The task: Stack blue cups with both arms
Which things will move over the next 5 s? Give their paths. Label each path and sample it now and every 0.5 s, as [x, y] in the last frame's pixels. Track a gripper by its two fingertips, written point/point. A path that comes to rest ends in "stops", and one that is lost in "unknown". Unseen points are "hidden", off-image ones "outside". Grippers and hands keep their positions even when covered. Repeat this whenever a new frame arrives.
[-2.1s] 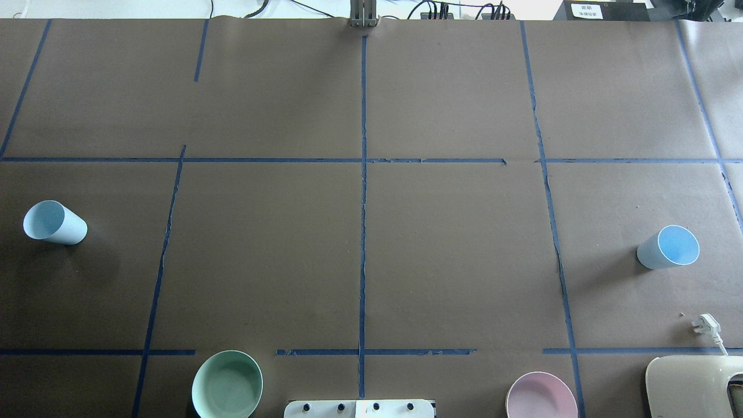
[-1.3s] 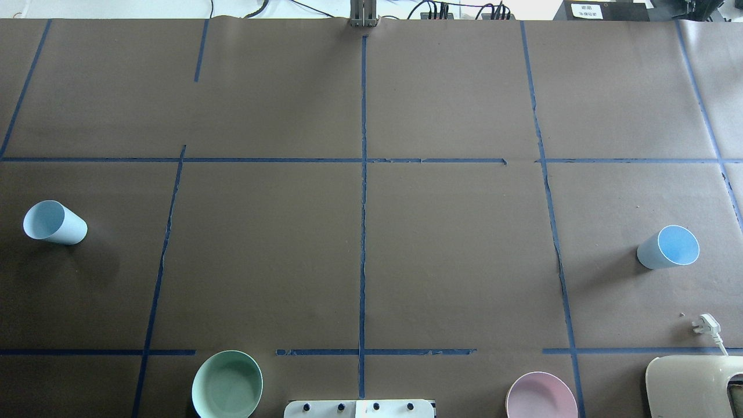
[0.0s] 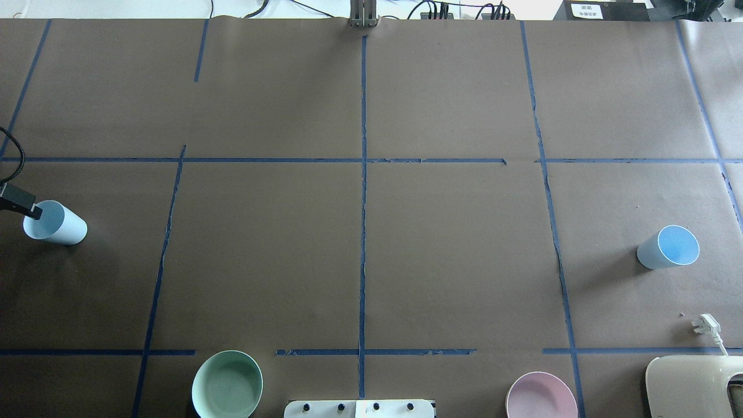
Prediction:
pale blue cup: [55, 223] [55, 223] [58, 223] [168, 175] [251, 193] [330, 220] [362, 231] stops
robot's left gripper: outside/[38, 217] [4, 229]/[46, 229] [29, 232]/[52, 232] [145, 182]/[146, 182] [306, 203]/[308, 203] [338, 231]/[340, 230] [344, 234]/[346, 234] [344, 220]/[371, 213] [301, 163]/[345, 146] [289, 152]/[333, 133] [287, 151]/[331, 132]
robot's right gripper: outside outside outside outside outside outside outside [737, 174]/outside [692, 188]/[730, 186] [677, 217]/[718, 213] [679, 233]/[720, 230]

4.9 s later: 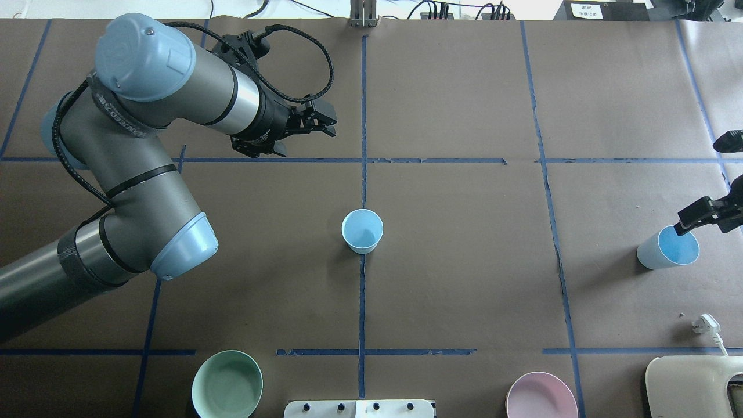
blue cup: [669, 247] [669, 247] [644, 235] [602, 213] [561, 191] [476, 187] [383, 200] [367, 208] [362, 218] [364, 228] [365, 229]
robot's left gripper: [287, 151]/[331, 132] [287, 151]/[331, 132] [287, 151]/[331, 132] [285, 149]/[330, 130] [280, 144]/[324, 125] [264, 134]/[308, 114] [242, 125]/[285, 106] [240, 125]/[283, 107] [240, 125]/[283, 107] [236, 125]/[279, 107] [140, 113]/[183, 107]
robot's right gripper: [678, 231]/[719, 229] [678, 247]/[718, 244] [672, 257]/[708, 253] [678, 252]/[680, 251] [619, 209]/[621, 209] [485, 190]/[486, 190] [388, 207]/[390, 208] [378, 213]/[380, 213] [374, 218]/[384, 219] [365, 213]/[405, 215] [477, 161]/[524, 162]

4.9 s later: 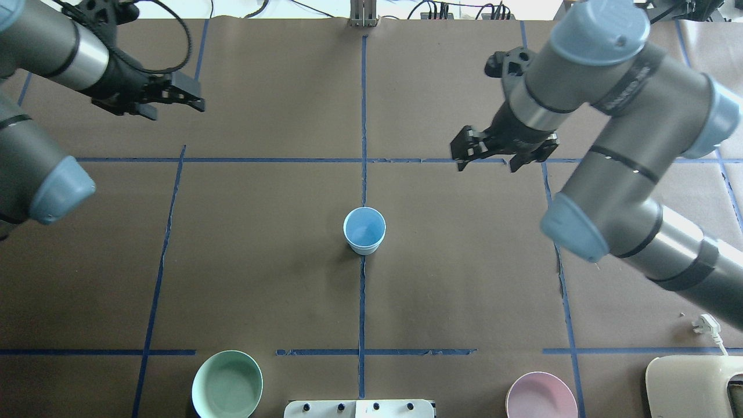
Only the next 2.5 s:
robot's left gripper: [157, 116]/[200, 108] outside/[18, 98] outside outside outside outside
robot's right gripper: [460, 167]/[508, 168] [626, 133]/[673, 130] outside outside stops

